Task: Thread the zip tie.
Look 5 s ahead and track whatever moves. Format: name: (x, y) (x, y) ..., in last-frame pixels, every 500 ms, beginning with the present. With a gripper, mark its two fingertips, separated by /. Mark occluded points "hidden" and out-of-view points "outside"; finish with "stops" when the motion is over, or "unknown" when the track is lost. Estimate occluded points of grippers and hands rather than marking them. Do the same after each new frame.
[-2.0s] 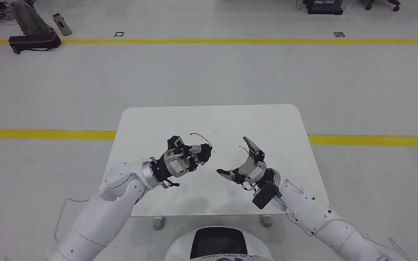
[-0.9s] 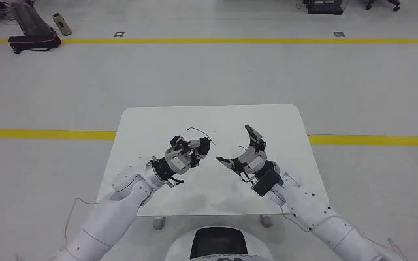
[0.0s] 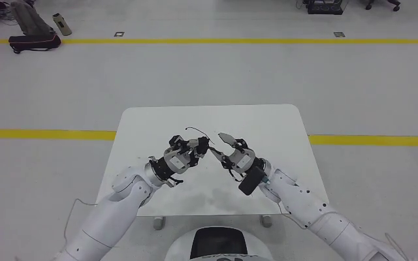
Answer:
robot's right gripper: (209, 149)/(221, 133) (211, 144)/(215, 139) (209, 142)/(213, 136) (210, 139)/(210, 139) (211, 140)/(211, 140) (203, 155)/(223, 127) (205, 150)/(218, 132) (208, 144)/(213, 137) (209, 142)/(213, 137) (210, 140)/(211, 139) (211, 140)/(212, 139)

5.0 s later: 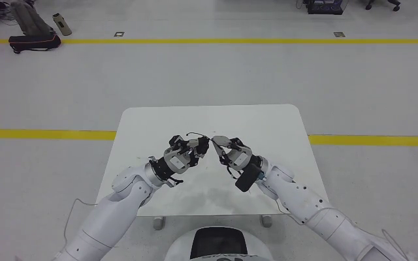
black zip tie: (202, 135) (204, 136) (205, 136) (207, 136) (210, 139) (211, 142) (210, 144) (210, 146) stops
robot's right gripper: (211, 140)/(212, 139) (213, 140)/(213, 140) (213, 142)/(213, 142) (213, 145)/(213, 144) (213, 147)/(213, 147) (212, 149)/(212, 149) (210, 152)/(210, 152) (207, 155)/(208, 155) (206, 158)/(206, 158) stops

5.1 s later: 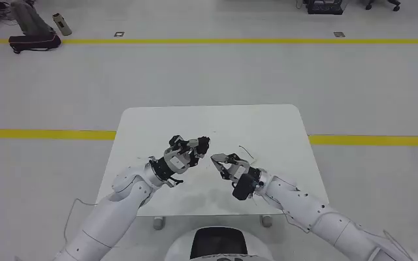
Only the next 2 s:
black zip tie: (208, 148) (208, 146) (205, 140) (201, 132) (201, 132)
black plastic part: (203, 146) (202, 143) (198, 137) (193, 129) (193, 129)
robot's left gripper: (209, 140)/(208, 139) (208, 137)/(208, 137) (204, 132)/(204, 131) (199, 123)/(198, 122) (199, 123)/(198, 122)
robot's right gripper: (210, 157)/(211, 157) (213, 163)/(236, 132) (231, 151)/(260, 121) (254, 137)/(279, 116) (254, 137)/(278, 116)

